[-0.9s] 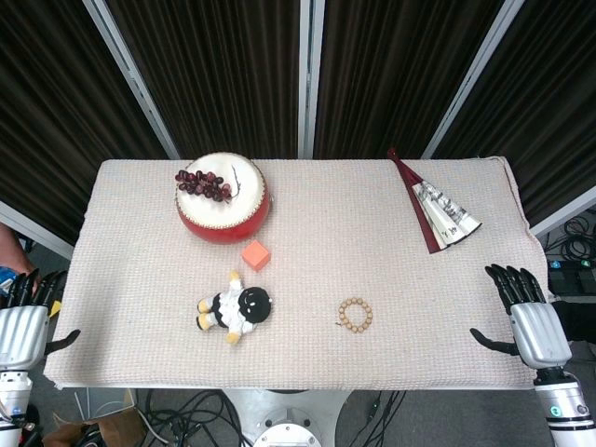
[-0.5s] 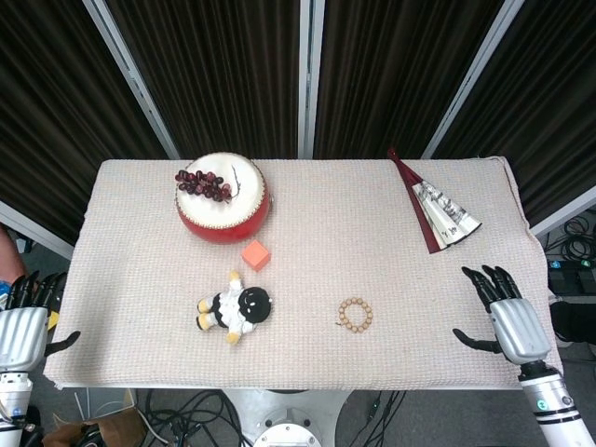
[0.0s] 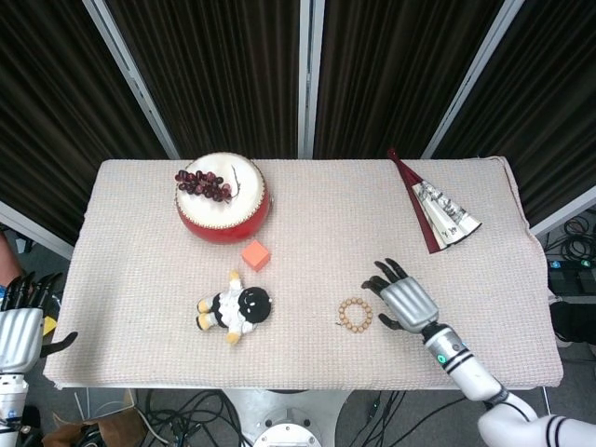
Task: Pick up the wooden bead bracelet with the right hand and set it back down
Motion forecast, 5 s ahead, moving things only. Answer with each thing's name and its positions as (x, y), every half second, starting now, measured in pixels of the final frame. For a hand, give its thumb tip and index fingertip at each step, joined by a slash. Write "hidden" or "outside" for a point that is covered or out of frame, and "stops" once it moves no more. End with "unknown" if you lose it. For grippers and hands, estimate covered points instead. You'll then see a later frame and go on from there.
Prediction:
wooden bead bracelet: (355, 315) (355, 315) (357, 313) (365, 304) (391, 289) (389, 277) (384, 273) (374, 272) (375, 271) (382, 269) (387, 266)
left robot hand: (76, 333)/(61, 274) (75, 333)/(58, 275) (75, 333)/(59, 275) (79, 333)/(64, 275) (88, 329)/(78, 270) stops
right robot hand: (379, 316)/(362, 286) (350, 311)/(336, 291) (347, 311)/(338, 298) (366, 298)/(362, 292) (397, 288)/(395, 281) (382, 289)/(387, 280) (374, 281)/(374, 271) (368, 285)/(364, 271) (370, 285)/(365, 270) (377, 284)/(372, 269) (378, 280)/(377, 263)

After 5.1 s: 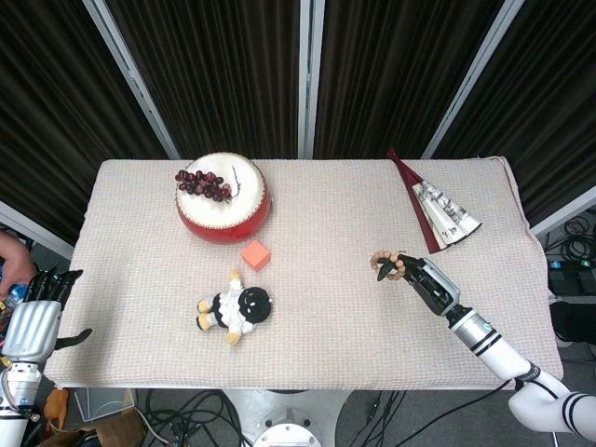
wooden bead bracelet: (388, 265) (389, 264) (395, 269) (407, 269) (413, 268) (418, 269) (416, 263) (418, 249) (419, 250) (401, 258) (364, 266)
right robot hand: (378, 279)/(378, 262) (380, 280)/(380, 261) (390, 286)/(384, 266) (403, 286)/(388, 263) (409, 284)/(391, 261) (416, 285)/(396, 262) (413, 281)/(399, 259) (404, 271)/(400, 248) (405, 271)/(401, 248) (391, 279)/(392, 252) (386, 289)/(393, 250)

